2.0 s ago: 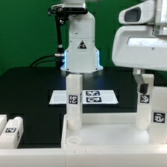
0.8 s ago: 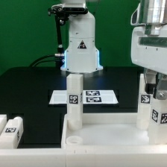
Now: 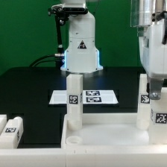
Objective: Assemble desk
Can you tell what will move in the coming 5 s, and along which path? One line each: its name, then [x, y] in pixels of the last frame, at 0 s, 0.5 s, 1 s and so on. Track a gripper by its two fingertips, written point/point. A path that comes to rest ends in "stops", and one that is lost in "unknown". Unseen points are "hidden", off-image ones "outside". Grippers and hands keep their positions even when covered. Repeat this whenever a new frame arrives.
white table leg: [160, 116] [160, 116] [160, 116] [160, 116] [160, 116] [161, 116] [158, 115] [158, 115] [156, 115] stops
gripper: [153, 93]/[155, 97] [144, 91]/outside [143, 94]/outside [146, 96]/outside [149, 99]/outside [157, 99]/outside [152, 97]/[165, 100] [155, 97]/[163, 100] [157, 98]/[158, 101] [156, 91]/[159, 96] [150, 83]/[154, 86]

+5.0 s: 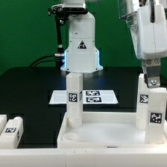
gripper: [150, 83]/[154, 86] [138, 79]/[146, 81] [109, 71]/[129, 68] [62, 78]/[88, 76] [51, 83]/[82, 82] [31, 96]/[63, 94] [20, 100]/[54, 97] outside/[30, 117] outside/[27, 125] [1, 132]/[33, 132] [3, 135]/[35, 135]

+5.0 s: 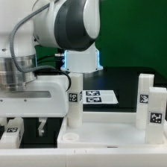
white table leg: [156, 115] [156, 115] [154, 115] [152, 115] stops
white table leg: [12, 134] [18, 134] [23, 123] [27, 109] [29, 104] [31, 102] [33, 99] [32, 101] stops
gripper: [3, 135]/[35, 135] [8, 135]/[27, 135] [14, 119]/[27, 119] [20, 105]/[32, 105] [7, 95]/[19, 95] [20, 91]/[31, 91] [25, 97]/[34, 97] [24, 98]/[37, 99] [22, 94]/[44, 93] [23, 95]/[47, 95] [16, 96]/[39, 95]

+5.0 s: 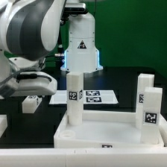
white table leg: [32, 102] [32, 102] [32, 102] [34, 101] [33, 95] [26, 90] [16, 86] [18, 78] [23, 83] [62, 84] [69, 90]
gripper: [16, 96]/[39, 95] [19, 94]/[40, 96] [21, 99]/[42, 101] [28, 102]/[38, 102] [26, 91]/[35, 91] [17, 87]/[28, 86] [7, 78]/[20, 76] [9, 64]/[24, 64] [9, 68]/[24, 68] [54, 67]/[69, 66] [62, 73]/[77, 73]

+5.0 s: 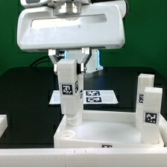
white table leg: [151, 115] [151, 115] [151, 115] [151, 113] [150, 112] [150, 112] [151, 112] [151, 109] [152, 106] stops
white table leg: [75, 98] [75, 98] [74, 98] [72, 99] [70, 99] [70, 99] [70, 99] [67, 100] [64, 102] stops
white table leg: [144, 101] [144, 101] [143, 101] [140, 100] [138, 99] [138, 99] [138, 99] [134, 97] [128, 95] stops
white table leg: [69, 90] [65, 99] [65, 104] [68, 106] [70, 109] [71, 109] [67, 109] [68, 111] [75, 113] stops
gripper: [62, 73]/[77, 73] [58, 80]/[72, 80] [59, 91]/[73, 92] [61, 94]/[75, 94] [53, 91]/[84, 92] [50, 95]/[83, 95] [59, 96]/[74, 96] [62, 96]/[72, 99] [74, 98]/[74, 102] [72, 95]/[90, 101] [65, 96]/[98, 98]

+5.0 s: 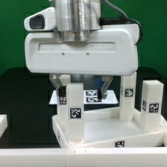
white square tabletop: [106, 128] [106, 128] [106, 128] [105, 128] [105, 128] [105, 128] [105, 128] [104, 127] [101, 126] stops
white table leg: [152, 106] [151, 105] [151, 104] [150, 104] [150, 104] [150, 104] [150, 104] [149, 103] [144, 98] [143, 97] [143, 97]
white table leg: [64, 102] [64, 102] [63, 102] [63, 103] [63, 103] [63, 103] [63, 103] [62, 103] [60, 104] stops
white table leg: [128, 95] [127, 95] [125, 94] [124, 94] [124, 94] [124, 94] [124, 94] [122, 93] [113, 91] [110, 90] [110, 90]
white table leg: [75, 113] [77, 113] [79, 113] [80, 114] [78, 114] [78, 114] [78, 114] [79, 114] [85, 114] [88, 114] [92, 115]
gripper: [65, 96]/[98, 98] [70, 97]/[95, 97] [77, 96]/[88, 99] [85, 97]/[87, 102] [75, 98]/[98, 104] [67, 99]/[100, 102] [61, 99]/[92, 100] [67, 98]/[80, 101] [77, 98]/[82, 101] [83, 97]/[79, 101] [89, 95]/[95, 103]

